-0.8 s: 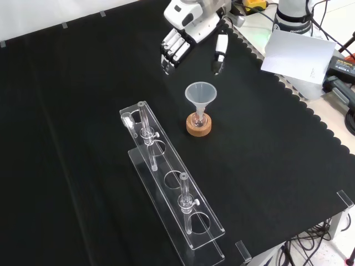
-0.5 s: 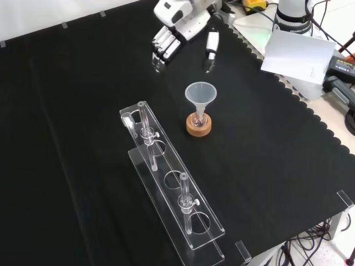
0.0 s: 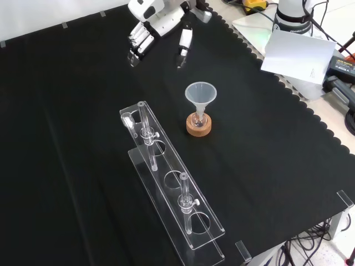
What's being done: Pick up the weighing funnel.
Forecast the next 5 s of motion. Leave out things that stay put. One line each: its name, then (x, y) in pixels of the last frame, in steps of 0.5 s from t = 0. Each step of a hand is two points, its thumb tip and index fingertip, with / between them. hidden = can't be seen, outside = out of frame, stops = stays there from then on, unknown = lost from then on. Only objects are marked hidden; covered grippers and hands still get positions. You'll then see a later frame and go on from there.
white five-fingered robot hand: (180, 66)/(133, 64) (169, 73)/(127, 74) (157, 89)/(119, 91) (147, 103)/(113, 107) (146, 109)/(114, 113) (146, 113)/(115, 117) (143, 115)/(114, 119) (142, 117)/(115, 122) stops

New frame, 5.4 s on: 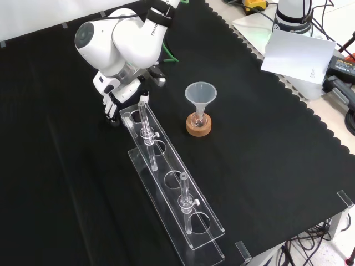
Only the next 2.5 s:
clear glass weighing funnel: (129, 123) (129, 123) (129, 124) (129, 119) (130, 104) (130, 92)
white five-fingered robot hand: (141, 118)/(115, 124) (139, 119)/(116, 125) (138, 118)/(119, 125) (137, 113)/(121, 119) (138, 100)/(120, 104) (138, 90)/(120, 92)

